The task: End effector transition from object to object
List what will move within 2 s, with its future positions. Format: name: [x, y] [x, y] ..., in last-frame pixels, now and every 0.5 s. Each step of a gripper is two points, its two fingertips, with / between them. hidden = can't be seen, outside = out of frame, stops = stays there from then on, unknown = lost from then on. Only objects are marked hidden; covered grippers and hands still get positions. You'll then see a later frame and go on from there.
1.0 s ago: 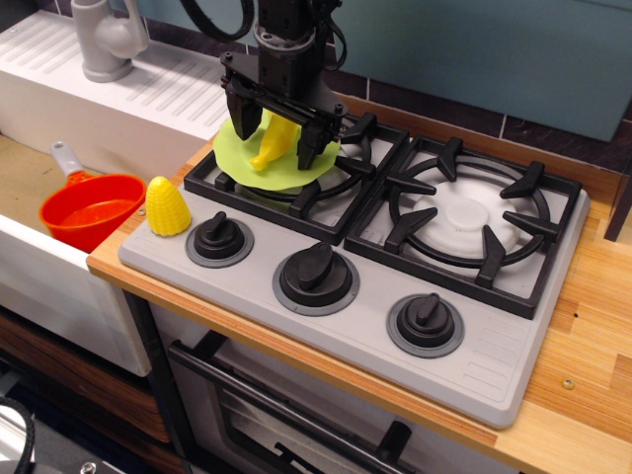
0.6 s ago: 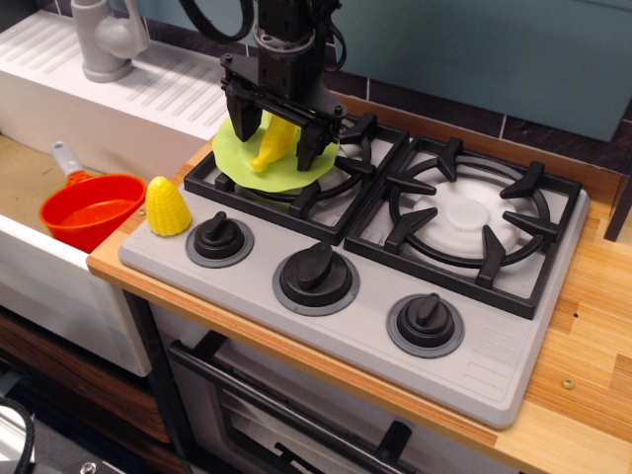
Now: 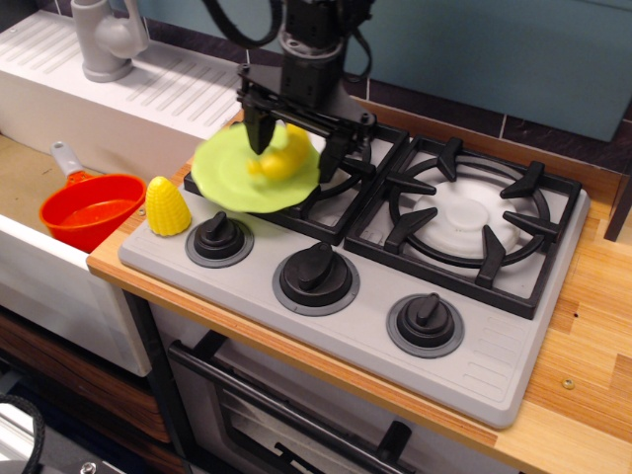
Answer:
black robot gripper: [259, 154]/[324, 183] [253, 142]/[321, 170] [187, 71]/[257, 101] [155, 107]/[217, 140] [133, 151]/[196, 182]

